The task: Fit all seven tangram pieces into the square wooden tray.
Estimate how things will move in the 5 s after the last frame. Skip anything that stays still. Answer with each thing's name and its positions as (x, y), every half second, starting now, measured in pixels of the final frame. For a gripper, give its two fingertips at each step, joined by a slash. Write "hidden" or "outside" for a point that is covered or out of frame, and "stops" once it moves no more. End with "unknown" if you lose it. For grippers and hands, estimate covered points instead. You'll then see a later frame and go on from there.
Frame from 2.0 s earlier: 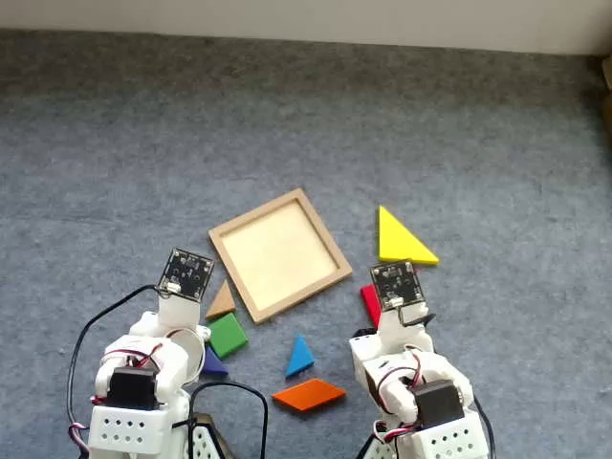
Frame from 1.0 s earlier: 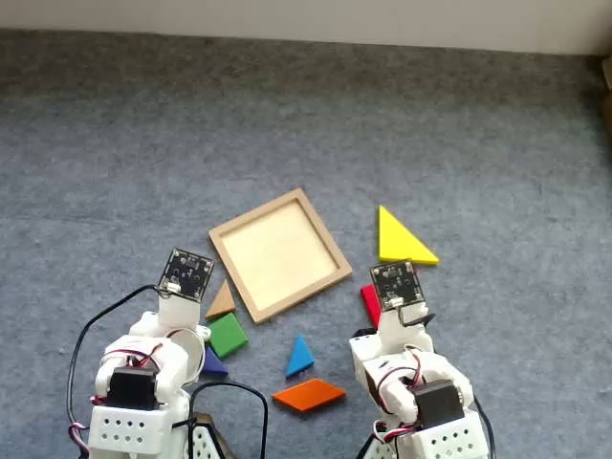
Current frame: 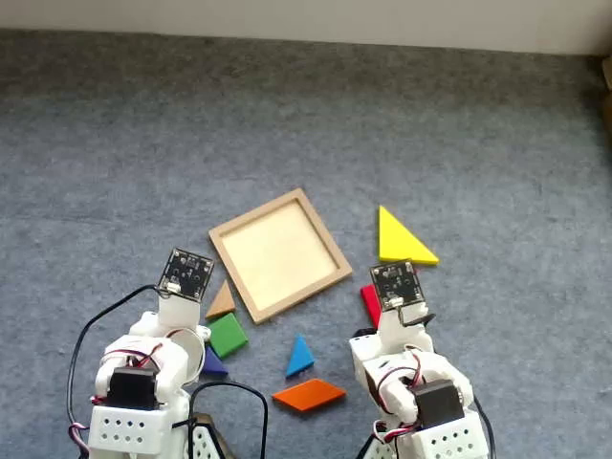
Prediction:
red large triangle: (387, 302) (387, 302) (387, 302) (387, 302) (387, 302) (387, 302) (384, 300) (385, 301) (387, 302) (399, 306) (405, 347)
right gripper: (377, 331)/(386, 329) (392, 313)/(403, 312) (407, 296)/(419, 295) (414, 282)/(428, 283) (383, 282)/(409, 286) (367, 287)/(409, 295) (359, 285)/(407, 294) (359, 286)/(408, 293) (362, 288)/(408, 293) (365, 292)/(411, 288) (378, 288)/(421, 282)

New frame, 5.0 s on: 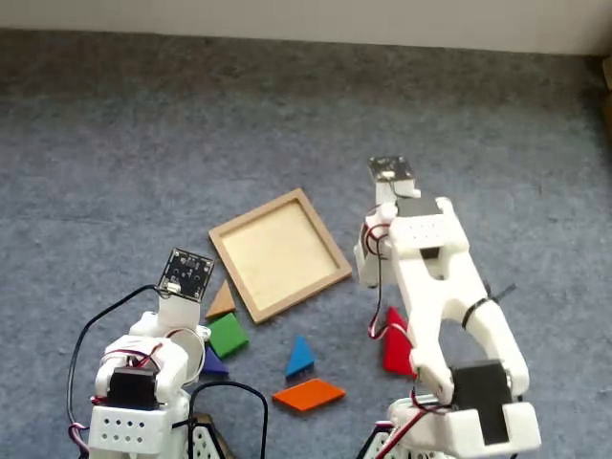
right gripper: (378, 288)/(421, 282) (383, 339)/(425, 321) (381, 372)/(421, 349) (381, 374)/(421, 350) (382, 371)/(422, 347) (381, 358)/(423, 340) (379, 344)/(423, 333) (377, 337)/(422, 329) (377, 333)/(422, 327) (377, 329)/(422, 324) (378, 327)/(422, 323)

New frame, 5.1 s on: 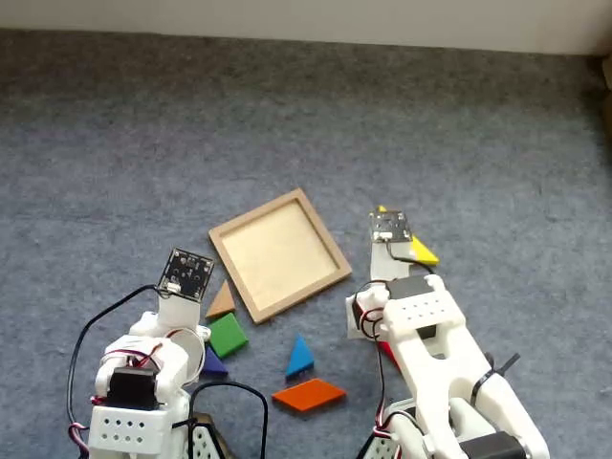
red large triangle: (407, 338) (406, 338) (398, 341) (394, 339) (394, 339) (394, 339) (395, 340) (401, 342) (416, 341) (428, 337) hidden
right gripper: (378, 326)/(423, 323) (377, 326)/(422, 323) (377, 330)/(421, 327) (368, 341)/(413, 331) (369, 348)/(413, 334) (371, 349)/(413, 334) (372, 351)/(414, 335) (375, 356)/(416, 337) (382, 347)/(422, 326) (395, 329)/(433, 308) (413, 340)/(448, 315)

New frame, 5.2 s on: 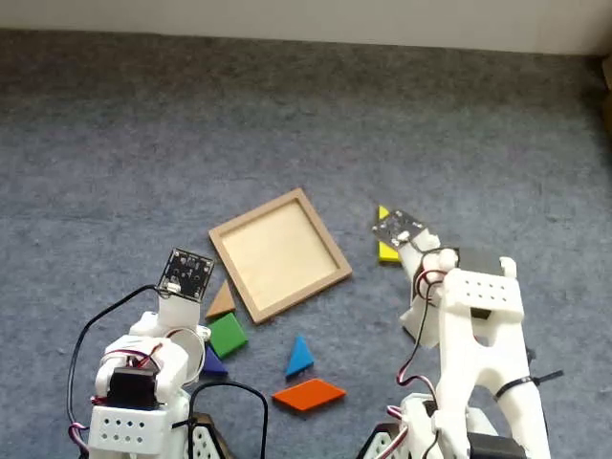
right gripper: (421, 344)/(454, 317) (418, 350)/(449, 321) (416, 346)/(447, 318) (410, 339)/(444, 315) (403, 331)/(441, 313) (397, 324)/(439, 312) (396, 325)/(438, 313) (394, 325)/(436, 312) (392, 322)/(434, 308) stops

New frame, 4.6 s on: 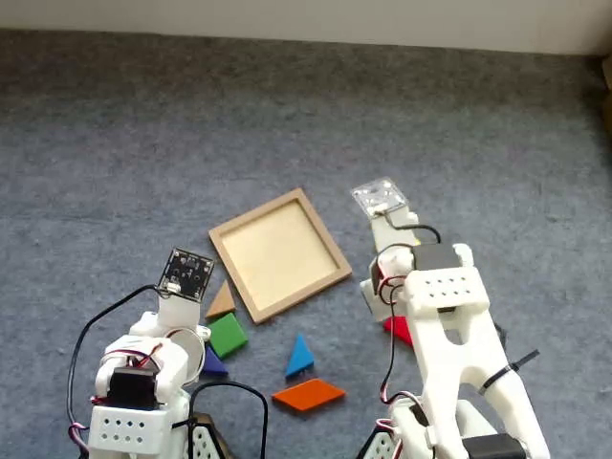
red large triangle: (420, 327) (420, 326) (420, 326) (420, 325) hidden hidden hidden hidden hidden (307, 240) (307, 240)
right gripper: (390, 319)/(432, 303) (388, 323)/(430, 307) (387, 328)/(428, 311) (386, 328)/(426, 312) (379, 310)/(416, 293) (335, 282)/(368, 260) (302, 252)/(335, 229) (299, 249)/(333, 225) (295, 245)/(331, 222) (303, 241)/(342, 218) (360, 229)/(402, 213)

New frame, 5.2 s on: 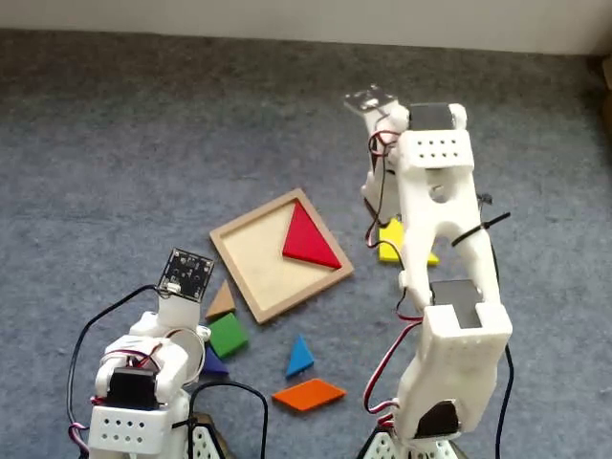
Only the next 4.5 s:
yellow large triangle: (401, 242) (401, 242) (400, 241) (398, 239) (399, 239) (398, 238) (368, 221) (336, 216) (303, 219) (271, 223)
right gripper: (382, 225)/(426, 210) (382, 239)/(422, 221) (379, 256)/(417, 235) (379, 268)/(410, 238) (379, 266)/(408, 235) (377, 260)/(405, 231) (348, 246)/(373, 216) (323, 240)/(340, 208) (300, 241)/(305, 206) (276, 242)/(271, 205)

